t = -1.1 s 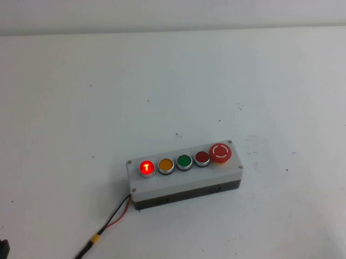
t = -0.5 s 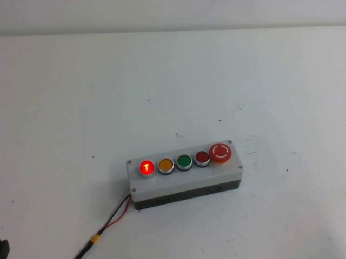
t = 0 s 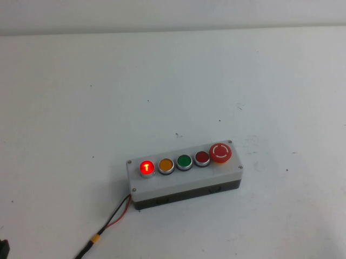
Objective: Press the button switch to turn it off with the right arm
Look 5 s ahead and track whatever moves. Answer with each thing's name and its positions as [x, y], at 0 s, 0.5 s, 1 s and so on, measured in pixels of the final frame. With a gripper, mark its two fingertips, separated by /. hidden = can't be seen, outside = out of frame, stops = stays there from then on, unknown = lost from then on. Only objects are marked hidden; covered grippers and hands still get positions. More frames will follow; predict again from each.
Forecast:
robot's right gripper: outside outside outside outside [252, 164]/[252, 164] [152, 165]/[152, 165] [145, 163]/[145, 163] [146, 163]/[146, 163] [147, 165]/[147, 165] [146, 166]/[146, 166] [185, 128]/[185, 128]

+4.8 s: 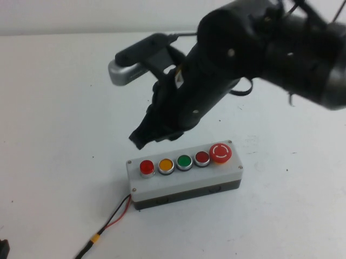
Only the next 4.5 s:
robot's right gripper: [155, 135]/[155, 135] [263, 163]/[263, 163] [334, 219]/[334, 219] outside outside outside outside stops

